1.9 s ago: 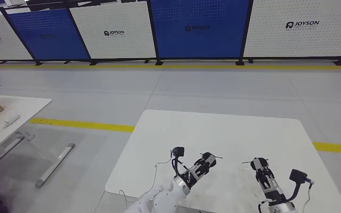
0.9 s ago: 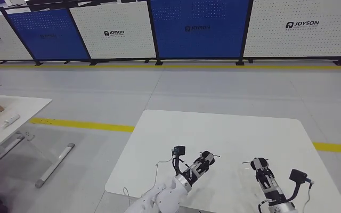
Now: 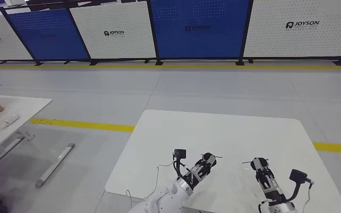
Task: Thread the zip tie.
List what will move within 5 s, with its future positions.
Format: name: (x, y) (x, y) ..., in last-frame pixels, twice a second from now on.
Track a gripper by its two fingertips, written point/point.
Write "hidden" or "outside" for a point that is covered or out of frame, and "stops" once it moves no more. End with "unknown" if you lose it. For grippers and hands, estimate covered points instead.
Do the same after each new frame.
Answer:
black zip tie: (255, 161) (255, 161) (255, 161) (257, 161) (259, 162) (254, 162) (246, 164) (245, 164) (242, 163) (240, 161) (240, 160)
white bottle: (11, 120) (11, 120) (8, 115) (2, 108) hidden hidden hidden hidden hidden hidden hidden
robot's right gripper: (254, 157)/(254, 157) (254, 157)/(254, 157) (254, 157)/(254, 157) (259, 157)/(259, 157) (258, 158)/(258, 158) (253, 159)/(253, 159) (245, 160)/(245, 160) (242, 161)/(242, 161) (242, 158)/(242, 158) stops

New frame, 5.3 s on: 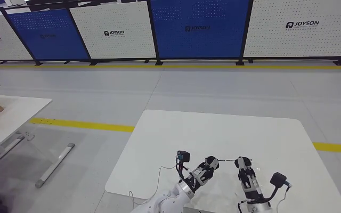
black zip tie: (239, 160) (243, 158) (242, 160) (241, 159) (239, 158) (237, 157) (236, 157) (237, 156) (235, 156) (234, 155) (232, 155)
robot's right gripper: (239, 156)/(239, 156) (242, 156)/(242, 156) (242, 156)/(242, 156) (238, 154)/(238, 154) (236, 153)/(236, 153) (237, 153)/(237, 153) (235, 153)/(236, 153) (236, 153)/(236, 153) (234, 153)/(234, 153) (233, 152)/(233, 152) (231, 151)/(231, 151)

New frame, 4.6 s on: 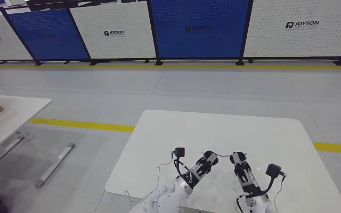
black zip tie: (234, 155) (232, 155) (235, 155) (238, 154) (237, 155) (238, 155) (241, 156) (241, 159) (242, 161) (239, 160) (238, 160)
robot's right gripper: (233, 152)/(233, 152) (231, 151)/(231, 151) (235, 151)/(235, 151) (237, 151)/(237, 151) (236, 152)/(236, 152) (239, 151)/(239, 151) (240, 152)/(240, 152) (241, 155)/(241, 155) (241, 157)/(241, 157) (238, 156)/(238, 156) (237, 156)/(237, 156)

